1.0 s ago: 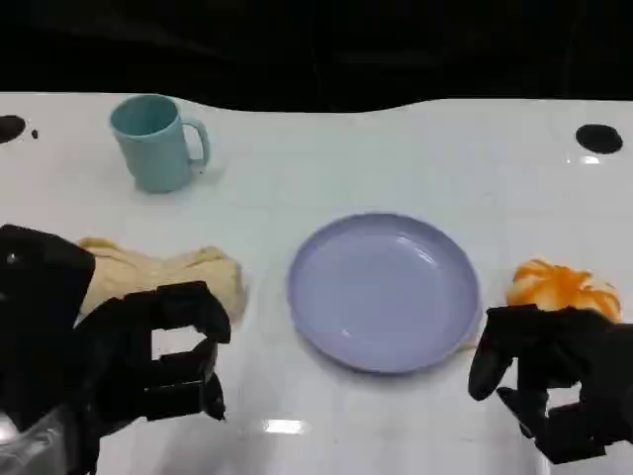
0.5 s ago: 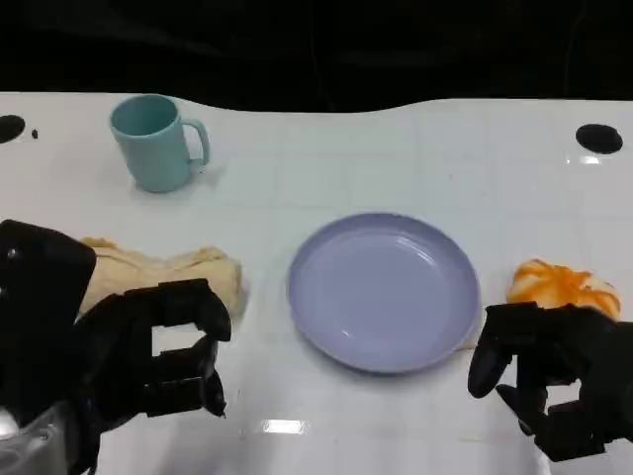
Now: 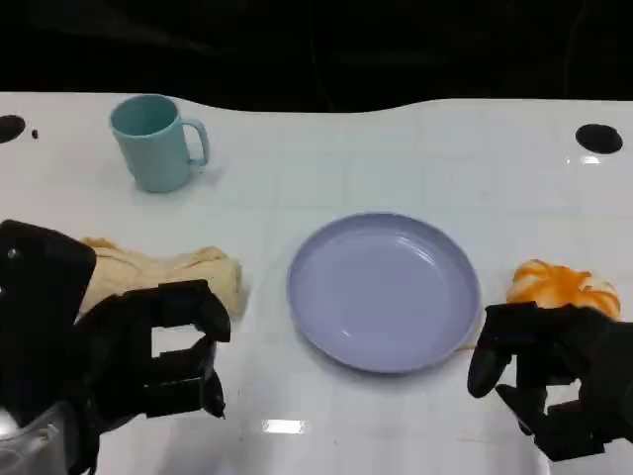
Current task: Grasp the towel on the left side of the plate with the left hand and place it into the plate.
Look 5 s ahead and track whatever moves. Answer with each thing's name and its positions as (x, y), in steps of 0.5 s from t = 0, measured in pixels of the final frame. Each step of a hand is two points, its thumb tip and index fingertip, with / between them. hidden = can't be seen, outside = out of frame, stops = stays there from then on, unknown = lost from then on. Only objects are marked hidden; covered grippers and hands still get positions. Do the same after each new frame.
rolled beige towel: (158, 282) (158, 282) (158, 282) (158, 282) (158, 282) (156, 283) (158, 277) (180, 231) (249, 200) (338, 224) (379, 265)
left black robot hand: (211, 341)/(225, 337) (205, 330)/(221, 281) (193, 319)/(213, 230) (163, 310)/(189, 213) (164, 312)/(181, 244) (166, 308)/(174, 254) (168, 305)/(183, 249) (193, 268)/(208, 203) (255, 243)/(277, 173) (330, 265)/(364, 199) (361, 297)/(402, 224)

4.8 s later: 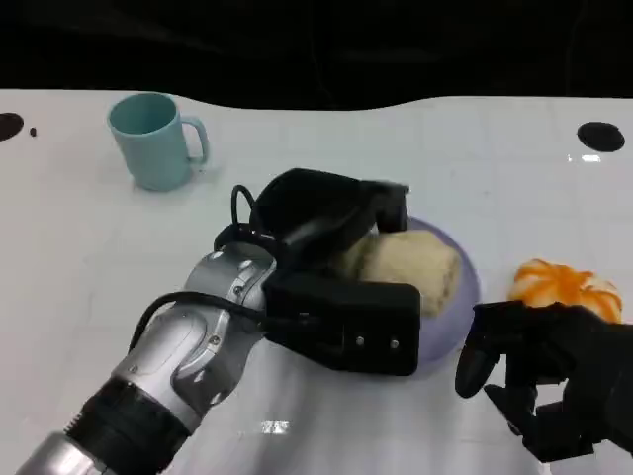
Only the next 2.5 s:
rolled beige towel: (375, 256) (386, 278) (384, 274) stops
left black robot hand: (362, 292)/(398, 230) (359, 306)/(408, 217) (345, 293)/(382, 223) (302, 280)/(344, 248) (247, 315)/(276, 307) (218, 352)/(233, 347)
right black robot hand: (487, 387)/(464, 394) (489, 389)/(466, 396) (491, 387)/(469, 395) (492, 387)/(470, 395) (495, 387)/(473, 396) (504, 385)/(483, 393)

